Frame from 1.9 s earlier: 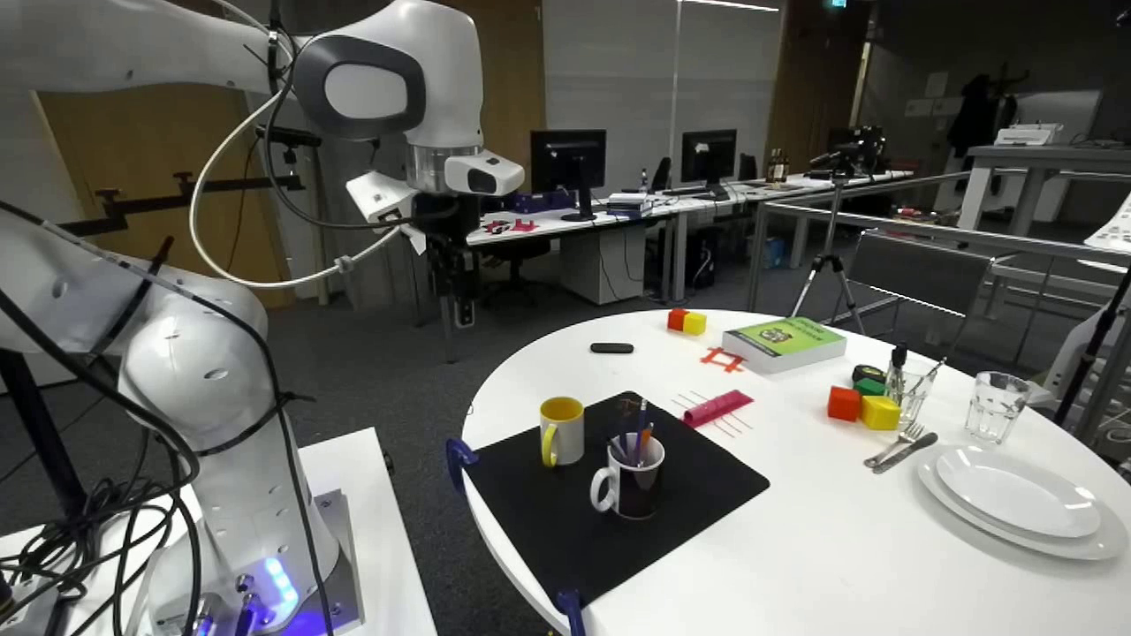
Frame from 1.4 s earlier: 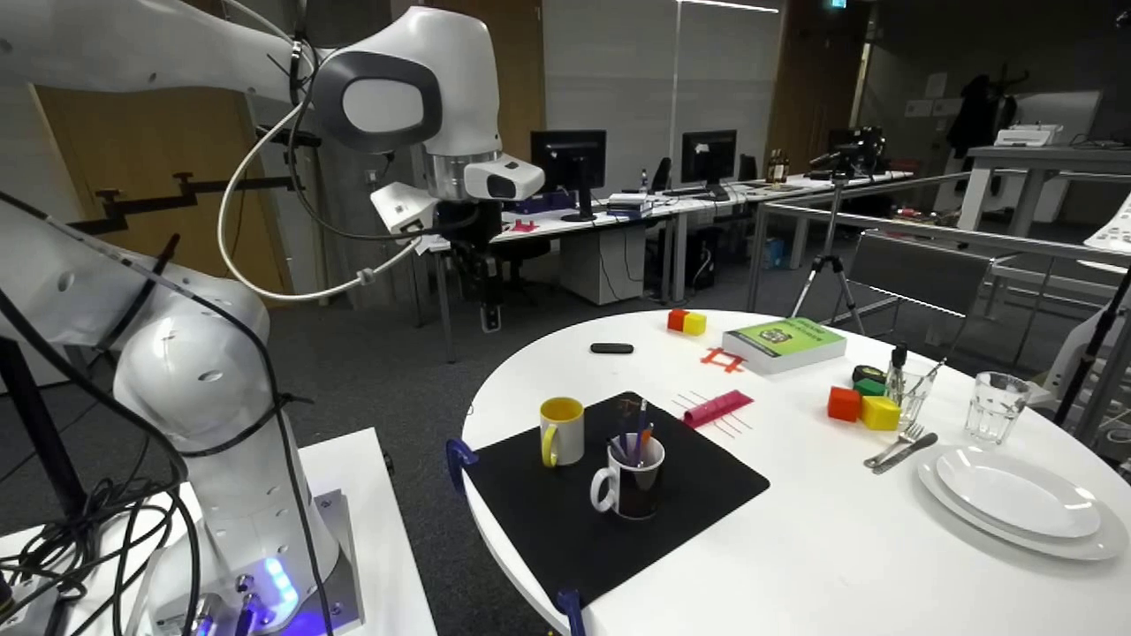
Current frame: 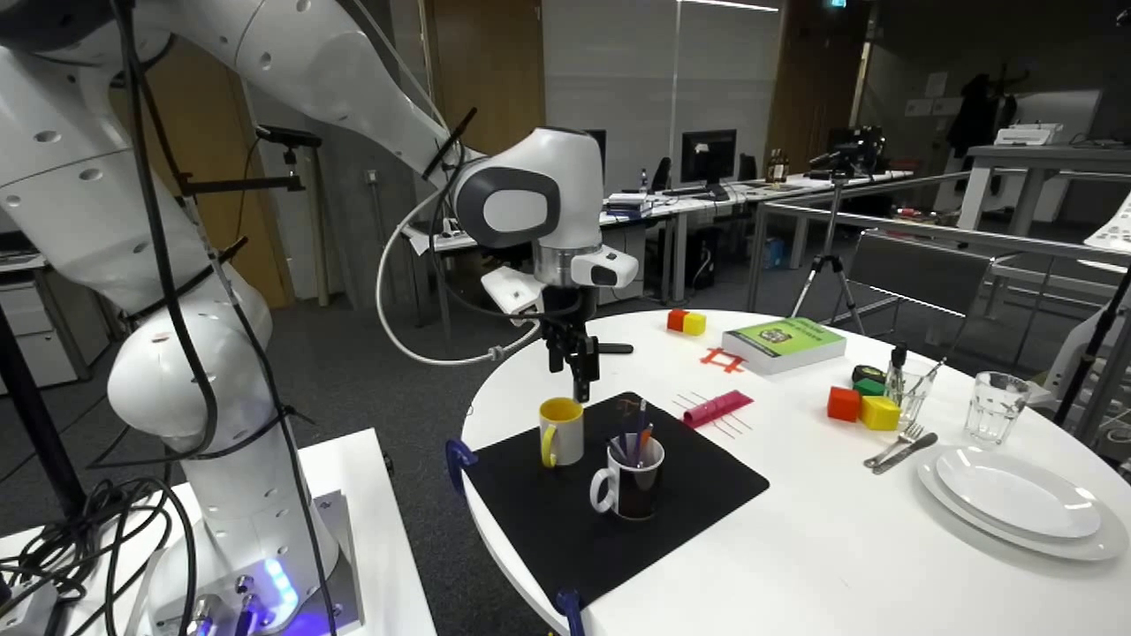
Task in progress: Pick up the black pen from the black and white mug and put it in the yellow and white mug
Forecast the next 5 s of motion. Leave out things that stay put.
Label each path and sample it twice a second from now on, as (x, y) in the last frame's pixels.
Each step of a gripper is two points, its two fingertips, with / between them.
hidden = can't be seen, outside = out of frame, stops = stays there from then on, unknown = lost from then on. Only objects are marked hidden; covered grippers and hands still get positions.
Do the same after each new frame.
gripper: (584, 401)/(559, 372) (586, 402)/(562, 373) (613, 405)/(593, 378) (617, 423)/(604, 397) (623, 431)/(614, 407) (611, 442)/(600, 419) (620, 452)/(604, 431) (624, 458)/(603, 438) (624, 462)/(607, 448) (617, 459)/(613, 456) (616, 459)/(614, 457)

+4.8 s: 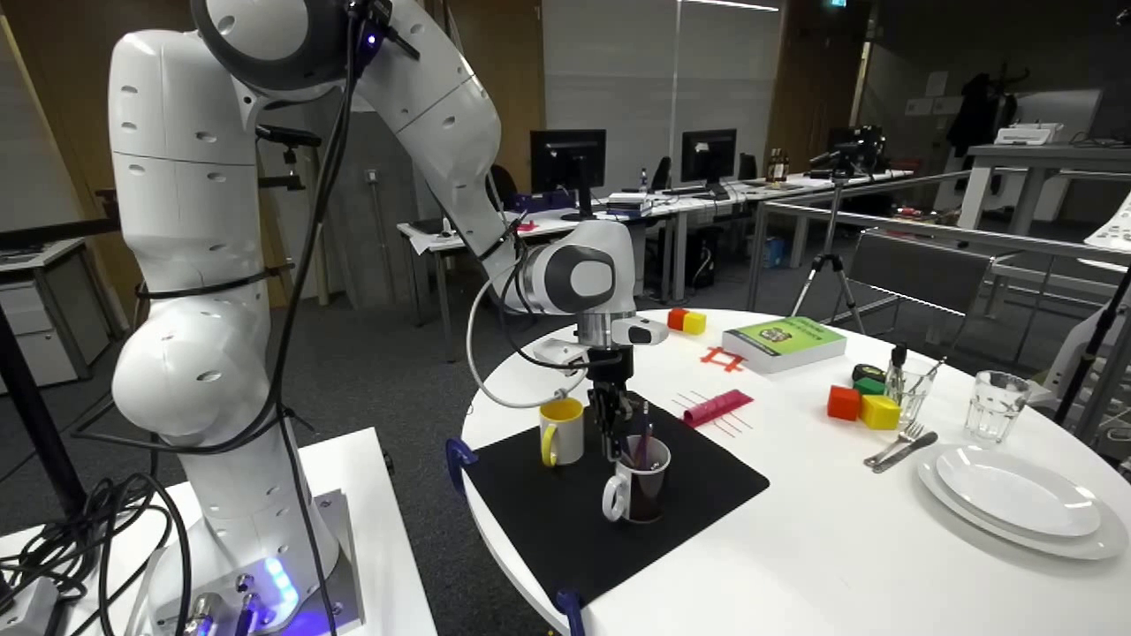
black pen: (633, 475) (633, 465) (633, 454) (626, 434) (601, 398) (576, 362) (550, 351) (537, 358) (539, 366) (547, 374) (554, 382)
gripper: (616, 459)/(614, 457) (615, 457)/(613, 455) (616, 440)/(614, 438) (605, 412)/(602, 410) (579, 378)/(576, 376) (558, 338)/(556, 336) (532, 330)/(530, 328) (522, 341)/(520, 339) (522, 343)/(519, 341) (524, 356)/(521, 353) (541, 364)/(539, 362)

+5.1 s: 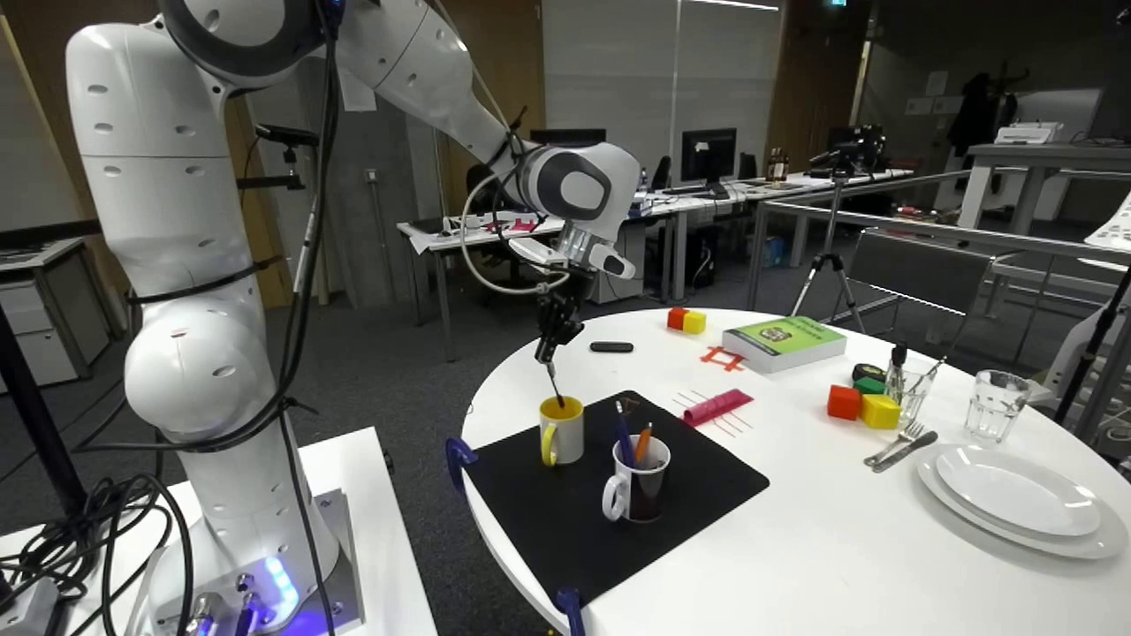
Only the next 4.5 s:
black pen: (555, 383) (564, 394) (561, 403) (557, 412) stops
gripper: (545, 364)/(542, 362) (560, 371)/(558, 369) (554, 383)/(552, 381) (551, 391)/(549, 388) (560, 397)/(550, 387) (576, 385)/(556, 366) (587, 348)/(566, 332) (596, 330)/(577, 323) (599, 323)/(584, 318) (595, 315)/(580, 307)

